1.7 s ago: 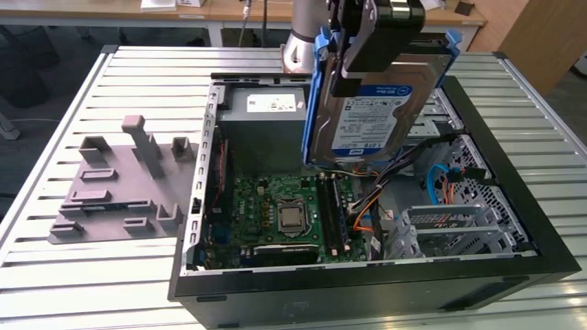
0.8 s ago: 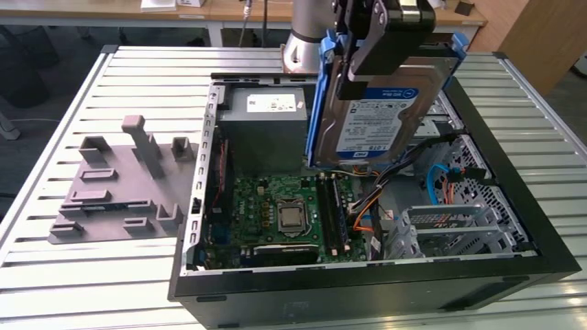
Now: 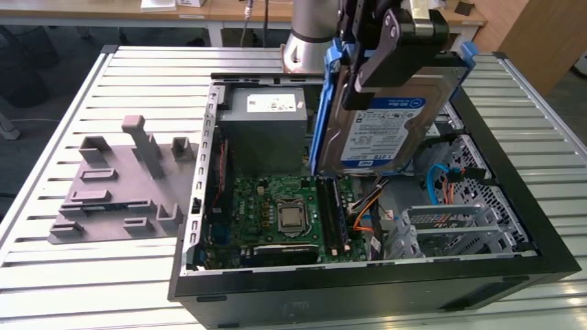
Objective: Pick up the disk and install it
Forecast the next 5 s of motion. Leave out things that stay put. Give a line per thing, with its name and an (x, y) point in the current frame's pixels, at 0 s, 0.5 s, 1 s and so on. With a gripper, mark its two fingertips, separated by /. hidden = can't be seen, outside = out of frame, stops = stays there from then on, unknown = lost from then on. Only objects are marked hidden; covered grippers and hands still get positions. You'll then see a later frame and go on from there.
hard disk in blue caddy: (382, 115) (386, 117) (391, 120) (396, 123) (401, 130) (407, 136) (413, 141) (419, 144) (424, 147) (429, 151) (435, 157)
gripper: (347, 85)/(354, 107) (350, 89)/(357, 111) (357, 90)/(364, 112) (361, 93)/(368, 115) (366, 101)/(374, 124) (372, 108)/(380, 131) (379, 113)/(388, 136) (385, 116)/(394, 140) (389, 119)/(399, 142) (394, 122)/(404, 145) (401, 128)/(411, 152)

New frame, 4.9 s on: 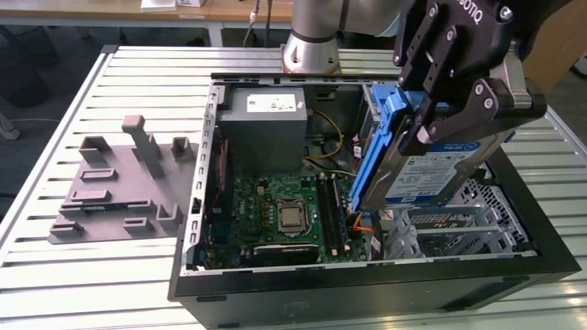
hard disk in blue caddy: (434, 155) (442, 163) (449, 169) (454, 171) (460, 173) (465, 174) (470, 175) (477, 175) (483, 175) (487, 175) (489, 175)
gripper: (400, 126)/(409, 150) (408, 134)/(418, 158) (419, 139)/(430, 163) (426, 141)/(438, 165) (431, 143)/(442, 167) (435, 144)/(447, 169) (440, 145)/(452, 169) (450, 145)/(462, 168) (456, 145)/(468, 169) (462, 145)/(474, 168) (465, 145)/(478, 168)

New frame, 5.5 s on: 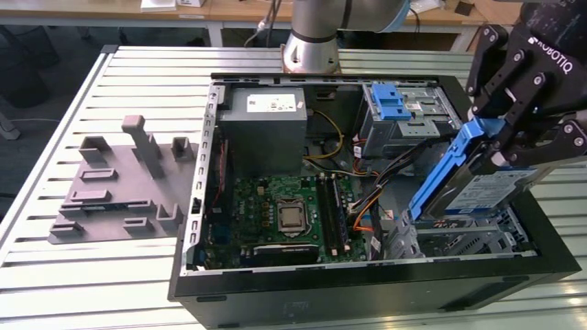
hard disk in blue caddy: (491, 176) (491, 177) (491, 179) (490, 180) (489, 182) (488, 184) (486, 186) (484, 188) (482, 190) (481, 192) (479, 194)
gripper: (468, 146)/(480, 169) (468, 148)/(480, 170) (468, 149)/(480, 171) (468, 151)/(479, 173) (467, 153)/(478, 175) (466, 154)/(477, 177) (464, 156)/(475, 179) (463, 159)/(473, 181) (461, 161)/(471, 183) (459, 163)/(469, 185) (457, 166)/(467, 188)

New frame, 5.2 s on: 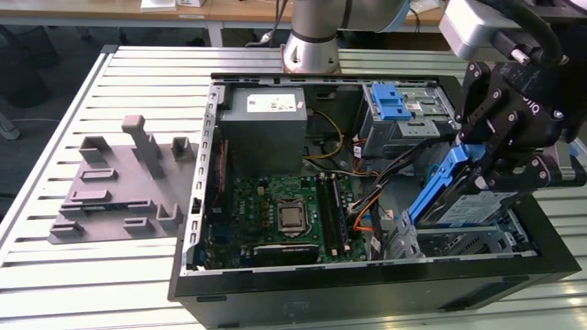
hard disk in blue caddy: (478, 194) (476, 197) (469, 203) (457, 214) (444, 226) (439, 231) stops
gripper: (456, 167)/(466, 189) (455, 170)/(464, 191) (453, 172)/(462, 194) (451, 174)/(460, 196) (449, 173)/(460, 200) (449, 179)/(457, 198) (450, 188)/(452, 192) (450, 192)/(450, 192) stops

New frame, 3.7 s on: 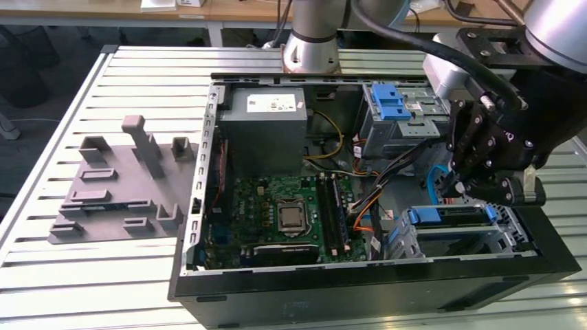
gripper: (449, 192)/(449, 193) (448, 193)/(448, 194) (448, 194)/(448, 194) (449, 194)/(450, 195) (452, 194)/(452, 195) (454, 195)/(454, 195) (459, 194)/(460, 195) (467, 194)/(467, 194) (474, 193)/(474, 194) (482, 193)/(482, 193) (487, 192)/(487, 192)

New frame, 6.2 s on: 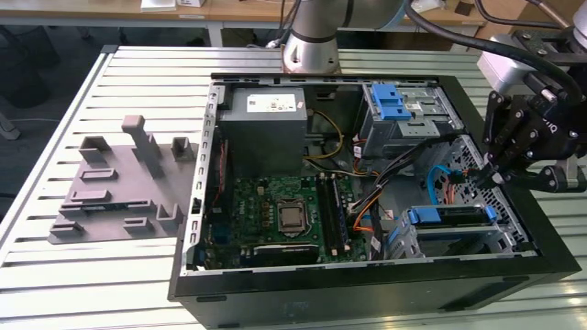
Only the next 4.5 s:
gripper: (484, 183)/(484, 183) (483, 179)/(483, 180) (481, 173)/(481, 173) (479, 168)/(480, 168) (481, 167)/(482, 170) (481, 167)/(483, 172) (479, 165)/(484, 175) (478, 165)/(482, 174) stops

